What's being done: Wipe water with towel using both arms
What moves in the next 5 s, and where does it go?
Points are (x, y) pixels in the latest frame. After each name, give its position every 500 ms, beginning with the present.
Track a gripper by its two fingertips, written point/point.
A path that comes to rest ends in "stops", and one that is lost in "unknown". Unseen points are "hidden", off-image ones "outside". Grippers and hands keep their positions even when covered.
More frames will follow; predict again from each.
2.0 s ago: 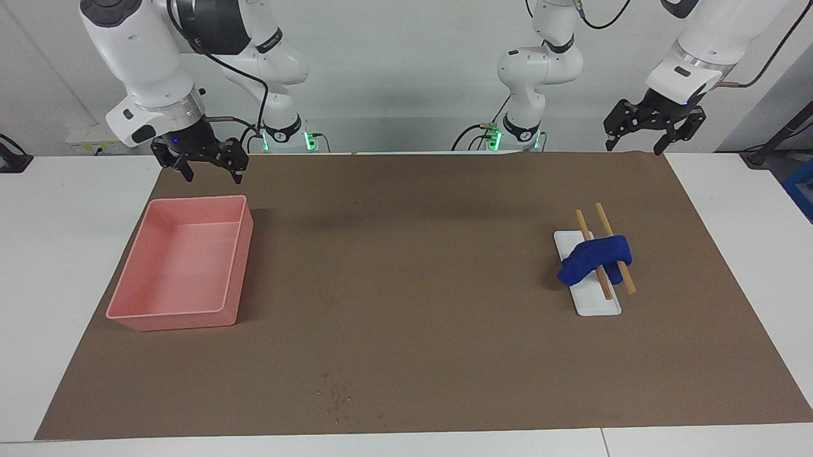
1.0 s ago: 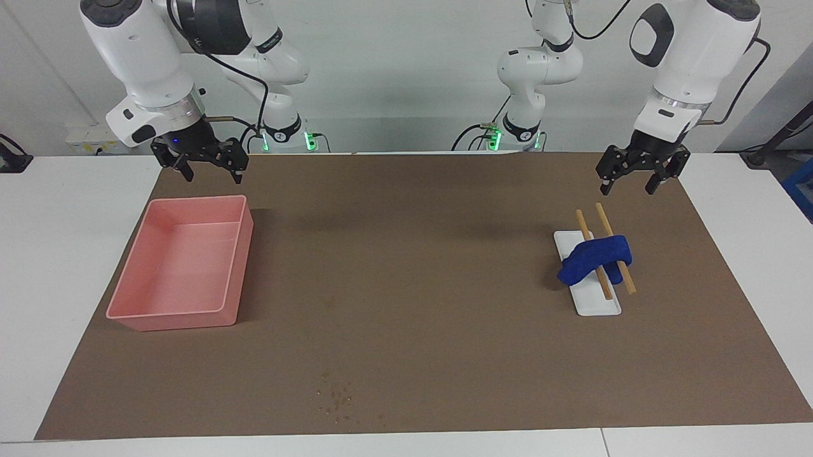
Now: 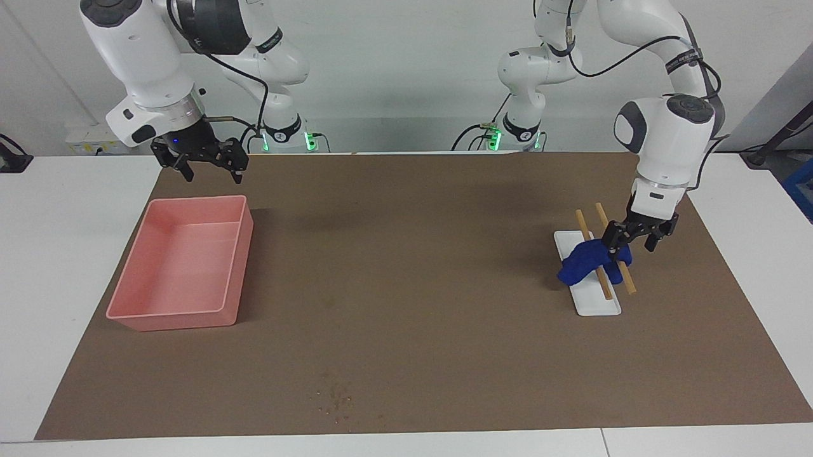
blue towel: (594, 259) (594, 260) (594, 260) (595, 260) (598, 258) (597, 239) (527, 218) (458, 215) (415, 205) stops
robot's left gripper: (614, 255)/(649, 247) (611, 256)/(637, 250) (612, 257)/(635, 251) (617, 257)/(630, 253) (623, 254)/(630, 253) (627, 228)/(632, 225) (541, 204)/(542, 199) (480, 200)/(477, 194) (438, 188)/(436, 183) stops
robot's right gripper: (193, 178)/(238, 179) (193, 178)/(238, 179) (193, 178)/(238, 179) (193, 178)/(238, 179) (193, 178)/(238, 179) (193, 178)/(238, 179) (193, 178)/(238, 179) (193, 178)/(238, 179) (192, 178)/(238, 179) (192, 177)/(237, 179) (252, 177)/(288, 185)

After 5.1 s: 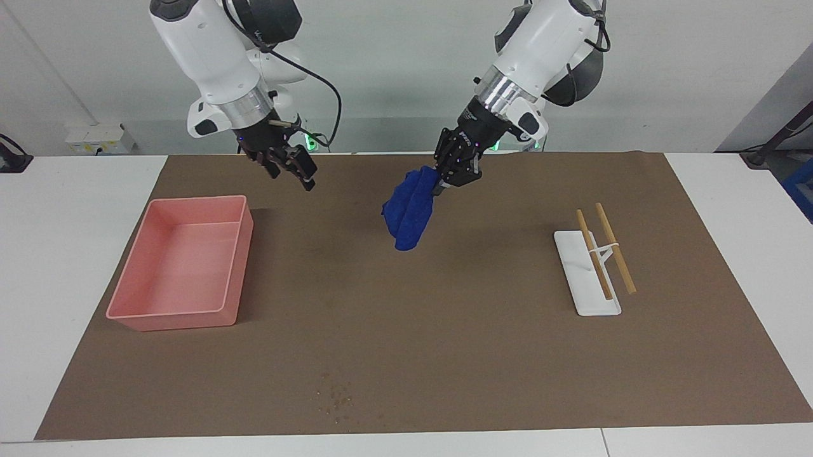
blue towel: (410, 207) (395, 202) (381, 196) (378, 193) (377, 196) (371, 203) (358, 243) (344, 291) (334, 331) (335, 329) (330, 300)
robot's left gripper: (434, 191)/(431, 186) (419, 186)/(417, 181) (395, 174)/(393, 169) (391, 173)/(389, 168) (391, 173)/(389, 168) (397, 179)/(389, 160) (447, 202)/(442, 181) (491, 216)/(507, 200) (532, 206)/(569, 199) (577, 176)/(619, 175) (600, 158)/(643, 157)
robot's right gripper: (278, 175)/(310, 186) (345, 180)/(358, 201) (377, 188)/(384, 213) (384, 201)/(388, 213) (384, 206)/(385, 210) (380, 212)/(381, 216) (369, 259)/(371, 262) (350, 309)/(354, 310) (343, 349)/(347, 349) (344, 329)/(348, 330) (330, 288)/(333, 290)

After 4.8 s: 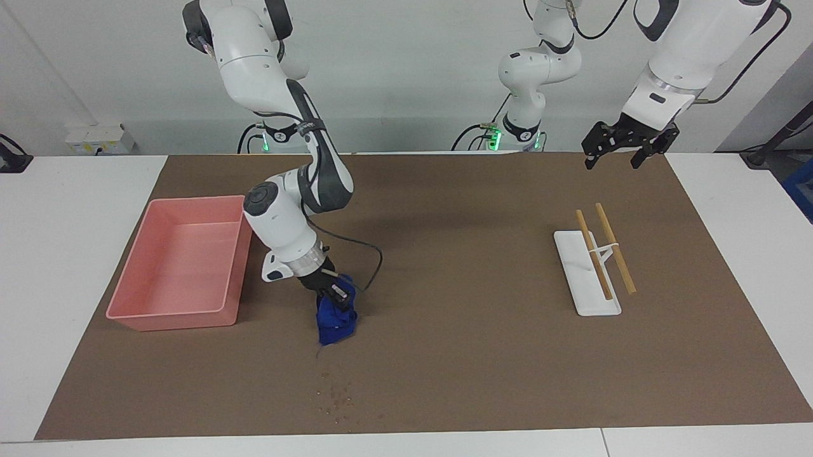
blue towel: (337, 312) (323, 287) (313, 226) (271, 191) (218, 197) (194, 217) (198, 222) (212, 236) stops
robot's right gripper: (341, 304)/(344, 306) (324, 270)/(327, 272) (320, 224)/(323, 226) (275, 193)/(278, 195) (217, 201)/(220, 203) (199, 215)/(202, 217) (203, 225)/(206, 227) (188, 222)/(205, 231) (166, 205)/(201, 214) (157, 181)/(201, 187) (180, 169)/(229, 171)

